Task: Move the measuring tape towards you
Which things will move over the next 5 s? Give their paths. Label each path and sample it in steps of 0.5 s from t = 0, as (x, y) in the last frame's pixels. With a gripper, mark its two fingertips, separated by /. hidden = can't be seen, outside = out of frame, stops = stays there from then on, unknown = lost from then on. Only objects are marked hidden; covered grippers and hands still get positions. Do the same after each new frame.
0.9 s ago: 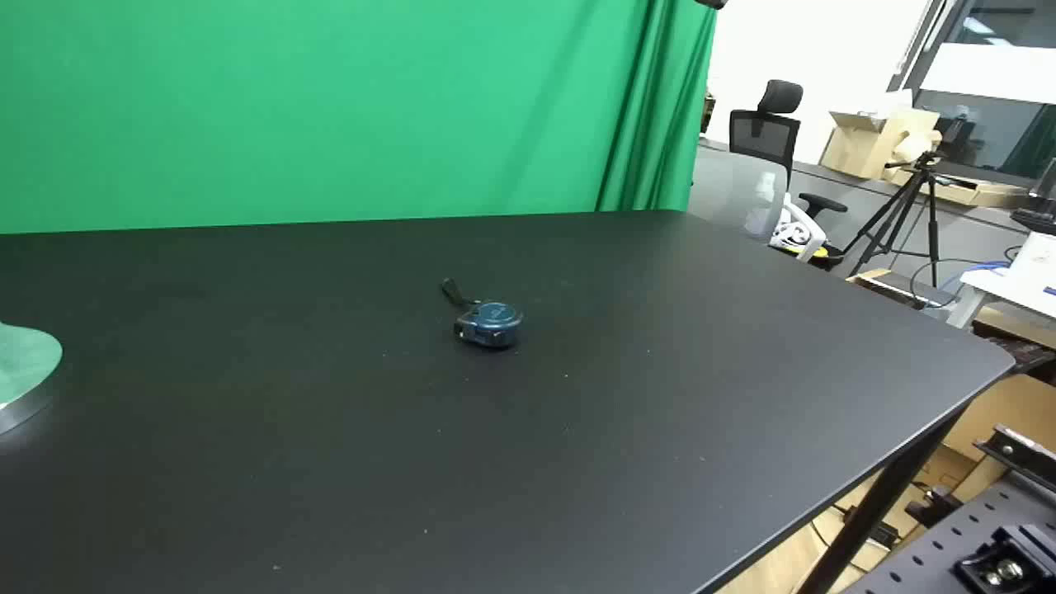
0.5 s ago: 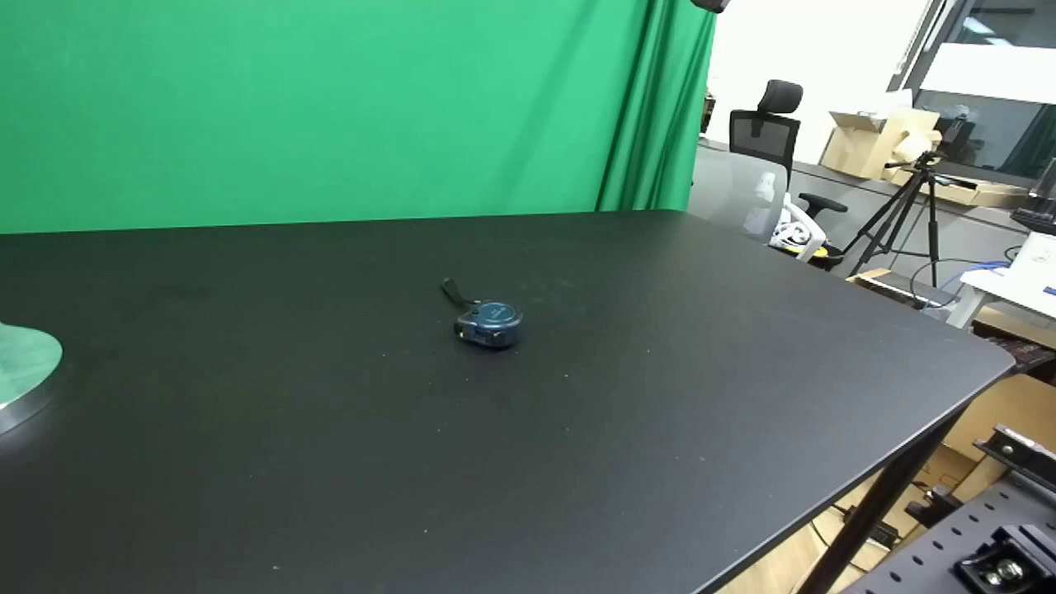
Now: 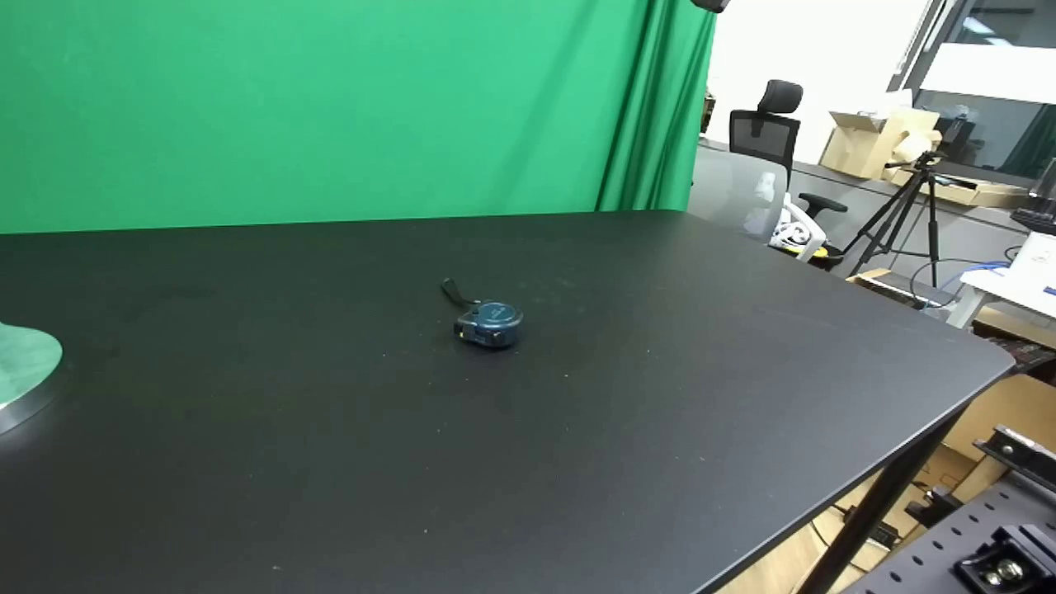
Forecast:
blue measuring tape: (488, 323) (488, 323) (488, 323) (488, 323) (488, 323) (488, 323) (488, 323) (483, 320) (478, 317) (521, 282) (591, 287)
gripper: outside (675, 58)/(599, 17) (614, 180)/(565, 184) (577, 218)/(536, 230) (570, 237)/(540, 268) (564, 291)/(535, 332) (526, 305)/(489, 343) (498, 305)/(467, 333) (487, 301)/(456, 325) (515, 263)/(478, 283) (604, 270)/(565, 289)

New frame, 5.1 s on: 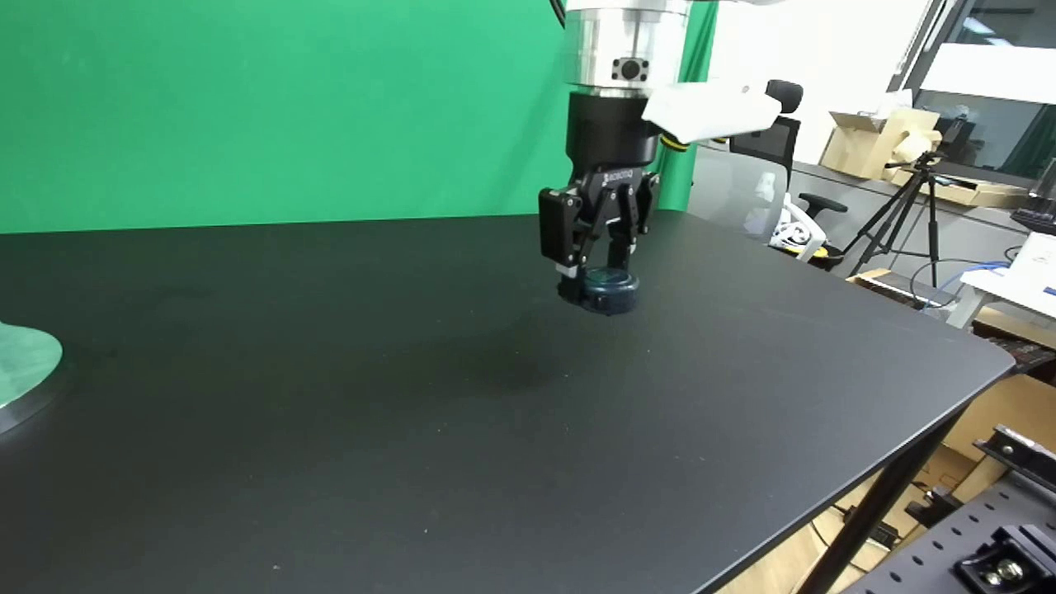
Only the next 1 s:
blue measuring tape: (602, 290) (650, 335) (667, 355)
gripper: (613, 277)/(574, 296) (660, 320)/(620, 339) (677, 339)/(637, 359)

